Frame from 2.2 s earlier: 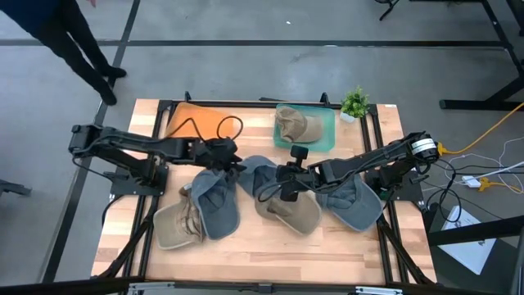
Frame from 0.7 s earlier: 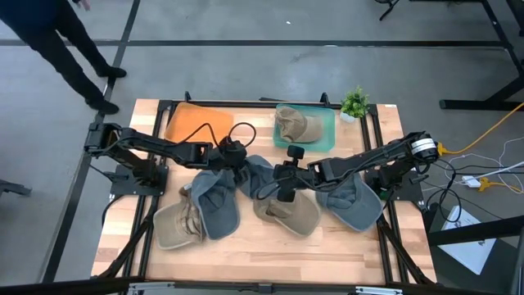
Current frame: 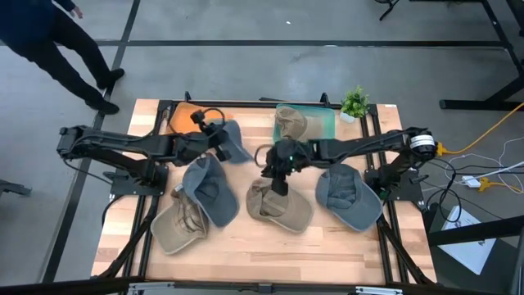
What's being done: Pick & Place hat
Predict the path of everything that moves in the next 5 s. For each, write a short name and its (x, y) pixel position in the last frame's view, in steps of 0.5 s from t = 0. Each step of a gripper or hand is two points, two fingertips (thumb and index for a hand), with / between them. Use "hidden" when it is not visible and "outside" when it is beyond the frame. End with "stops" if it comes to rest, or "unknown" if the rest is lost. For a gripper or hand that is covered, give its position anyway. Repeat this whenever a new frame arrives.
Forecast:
blue baseball cap: (228, 141) (230, 147) (236, 161) (236, 158) (239, 155) (240, 154) (243, 157) (246, 159) (247, 161) (249, 166) (253, 169)
hand on the left: outside (39, 88)/(38, 92) (70, 70)/(74, 76) (72, 61)/(74, 65) (74, 59)/(74, 63) (59, 71)/(62, 76) (48, 79)/(49, 86) (37, 87)/(35, 96) (43, 76)/(44, 83) (45, 75)/(47, 79) (50, 65)/(52, 70)
hand on the right: (73, 15)/(81, 18) (65, 15)/(70, 20) (60, 12)/(64, 17) (56, 9)/(59, 13) outside outside outside outside outside (75, 15)/(82, 18) (72, 1)/(76, 3)
robot's left gripper: (229, 123)/(229, 123) (229, 129)/(229, 130) (237, 143)/(237, 144) (238, 139)/(238, 139) (239, 144)/(239, 144) (240, 147)/(240, 149) (236, 160)/(236, 164) (230, 178)/(230, 187) (225, 162)/(231, 163) (233, 149)/(239, 148) (243, 158)/(249, 156)
robot's right gripper: (262, 176)/(262, 173) (252, 162)/(253, 160) (248, 158)/(249, 151) (248, 158)/(249, 152) (246, 152)/(245, 144) (245, 146)/(245, 146) (249, 153)/(249, 153) (255, 153)/(255, 153) (256, 156)/(256, 156) stops

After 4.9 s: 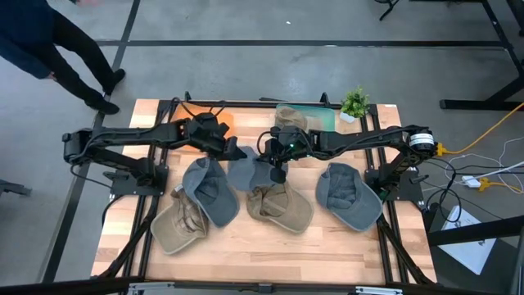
blue baseball cap: (253, 169) (255, 169) (252, 166) (245, 159) (239, 152) (222, 128) (203, 129) (195, 125) (204, 133) stops
hand on the left: (54, 75)/(56, 80) (32, 22)/(34, 28) outside outside outside outside outside outside outside outside outside
robot's left gripper: (240, 159)/(247, 157) (247, 158)/(252, 156) (250, 156)/(251, 156) (250, 153)/(250, 153) (240, 143)/(240, 143) (216, 115)/(216, 115) (197, 115)/(197, 115) (198, 117)/(198, 117) (203, 123)/(203, 123) (193, 119)/(194, 120) (187, 112)/(194, 116)
robot's right gripper: (257, 160)/(257, 160) (255, 161)/(255, 161) (259, 164)/(259, 164) (259, 167)/(260, 164) (258, 172)/(261, 160) (258, 171)/(261, 159) (258, 168)/(262, 155) (259, 162)/(263, 149) stops

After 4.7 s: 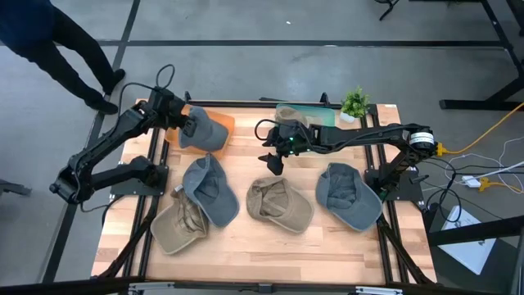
tan baseball cap: (279, 204) (279, 204) (279, 204) (279, 204) (279, 204) (279, 204) (279, 204) (279, 204) (278, 204) (272, 206) (266, 208)
robot's left gripper: (190, 119)/(194, 122) (184, 104)/(192, 108) (197, 117)/(201, 122) (206, 141)/(208, 148) (219, 162)/(221, 170) (225, 183)/(227, 192) (233, 209)/(234, 218) (232, 232)/(232, 242) (231, 233)/(231, 244) (233, 228)/(234, 239) (231, 232)/(231, 243)
robot's right gripper: (259, 159)/(263, 146) (259, 159)/(263, 146) (259, 161)/(263, 148) (260, 169)/(263, 157) (278, 194)/(279, 181) (276, 206)/(278, 192) (281, 227)/(284, 211) (283, 237)/(287, 223) (283, 227)/(286, 219) (283, 223)/(283, 222) (269, 233)/(270, 233)

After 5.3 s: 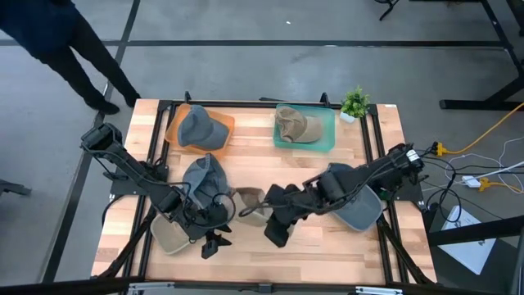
tan baseball cap: (263, 209) (269, 206) (264, 204) (257, 203) (253, 191) (255, 181) (261, 164) (259, 155) (245, 148) (245, 144) (246, 143)
hand on the left: outside outside (80, 29)/(84, 41) (79, 76)/(80, 84) (72, 72)/(73, 78) (45, 73)/(48, 79) (27, 66)/(31, 71) (21, 50)/(26, 57) outside outside outside
hand on the right: outside outside outside (135, 39)/(144, 44) (99, 29)/(104, 34) (67, 26)/(73, 32) (47, 19)/(55, 22) (30, 11)/(40, 14) outside outside outside
robot's left gripper: (231, 232)/(231, 243) (239, 226)/(238, 239) (241, 208)/(242, 220) (237, 192)/(241, 204) (241, 175)/(247, 186) (247, 177)/(247, 177) (241, 177)/(241, 177) (235, 169)/(235, 169) (228, 149)/(231, 154) (220, 141)/(224, 152) (214, 133)/(220, 144)
robot's right gripper: (268, 222)/(268, 221) (280, 214)/(280, 213) (274, 212)/(274, 211) (266, 206)/(266, 205) (259, 194)/(259, 193) (267, 183)/(267, 182) (280, 163)/(280, 162) (277, 154)/(277, 153) (270, 150)/(270, 149) (269, 147)/(269, 145) (268, 151)/(268, 150)

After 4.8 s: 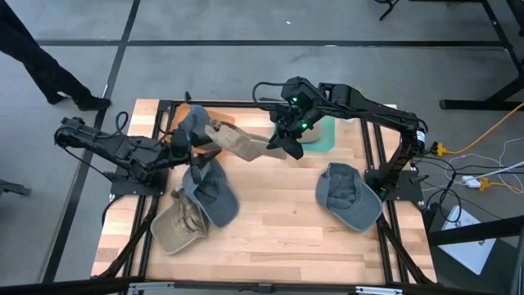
tan baseball cap: (244, 143) (248, 148) (251, 165) (249, 170) (242, 164) (234, 158) (229, 154) (232, 154) (229, 156) (241, 164) (260, 172)
robot's left gripper: (218, 139)/(222, 150) (212, 129)/(219, 140) (221, 146)/(224, 158) (225, 167)/(224, 173) (212, 179)/(212, 179) (221, 162)/(221, 162) (224, 142)/(224, 142) (224, 138)/(224, 138) (223, 137)/(223, 137) (225, 145)/(225, 145) (226, 152)/(226, 152)
robot's right gripper: (268, 149)/(268, 147) (270, 156)/(270, 155) (275, 163)/(274, 162) (276, 166)/(275, 165) (282, 170)/(279, 168) (272, 165)/(267, 155) (253, 152)/(252, 139) (236, 154)/(236, 141) (237, 145)/(237, 144) (255, 152)/(255, 152) (267, 164)/(267, 163)

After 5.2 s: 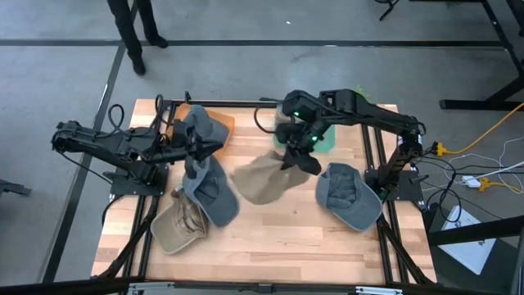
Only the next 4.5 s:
tan baseball cap: (269, 177) (265, 165) (262, 152) (262, 149) (265, 151) (262, 156) (256, 171) (252, 186) (253, 183) (253, 180)
hand on the left: outside outside outside outside (10, 72)/(2, 84) (11, 83)/(10, 92) (18, 91)/(25, 98) (27, 86)/(35, 94) (28, 87)/(38, 97) (30, 88)/(41, 99)
hand on the right: outside outside (127, 6)/(133, 11) (131, 11)/(139, 17) (138, 19)/(148, 28) (131, 31)/(143, 41) (83, 51)/(100, 68) (25, 70)/(51, 96) outside outside
robot's left gripper: (223, 144)/(223, 144) (234, 145)/(235, 151) (249, 144)/(253, 156) (246, 139)/(254, 151) (245, 134)/(252, 145) (254, 153)/(255, 154) (254, 172)/(254, 173) (252, 178)/(252, 179) (252, 179)/(252, 179) (254, 170)/(254, 170)
robot's right gripper: (281, 168)/(281, 168) (280, 145)/(280, 145) (266, 133)/(266, 133) (261, 135)/(261, 135) (255, 147)/(256, 147) (264, 148)/(264, 148) (267, 149)/(267, 145) (278, 151)/(277, 142) (287, 154)/(285, 146) (283, 155)/(284, 147)

